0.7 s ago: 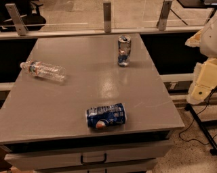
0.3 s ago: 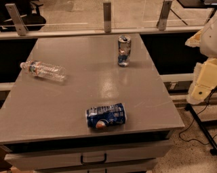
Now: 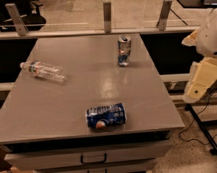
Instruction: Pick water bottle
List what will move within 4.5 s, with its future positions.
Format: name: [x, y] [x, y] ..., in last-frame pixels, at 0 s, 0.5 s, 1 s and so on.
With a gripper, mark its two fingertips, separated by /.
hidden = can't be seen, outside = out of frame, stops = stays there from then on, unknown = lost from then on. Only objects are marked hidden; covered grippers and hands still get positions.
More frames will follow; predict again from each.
clear plastic water bottle: [44, 71] [44, 71] [44, 71] [44, 71] [44, 71] [44, 71] [44, 71] [44, 71] [44, 71] [49, 64]
robot gripper: [189, 101]/[183, 42] [141, 93]/[134, 33] [114, 88]/[113, 30] [90, 82]/[94, 30] [57, 79]/[62, 35] [44, 84]/[51, 46] [39, 87]/[47, 53] [40, 86]/[47, 60] [45, 79]/[48, 67] [53, 73]/[56, 60]

